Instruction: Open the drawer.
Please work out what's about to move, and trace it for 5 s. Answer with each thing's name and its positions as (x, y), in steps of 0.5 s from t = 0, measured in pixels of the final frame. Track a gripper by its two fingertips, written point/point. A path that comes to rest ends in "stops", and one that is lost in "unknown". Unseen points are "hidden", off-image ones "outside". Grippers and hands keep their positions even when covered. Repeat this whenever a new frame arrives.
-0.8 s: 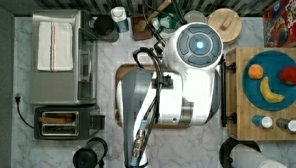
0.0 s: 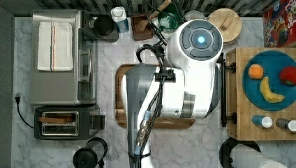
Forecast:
wooden drawer with black handle: (262, 94) (262, 94) (262, 94) (262, 94) (262, 94) (262, 94) (262, 94) (262, 94) (262, 94) (258, 94) (251, 94)
gripper: (182, 74)/(165, 54) (190, 74)/(171, 57) (201, 83)/(180, 72) (222, 86)/(200, 78) (234, 86)/(212, 80) (237, 87)/(216, 83) (232, 94)/(212, 89) (231, 95)/(212, 90) (230, 91)/(211, 86) (229, 92)/(211, 86) (216, 91)/(198, 85)

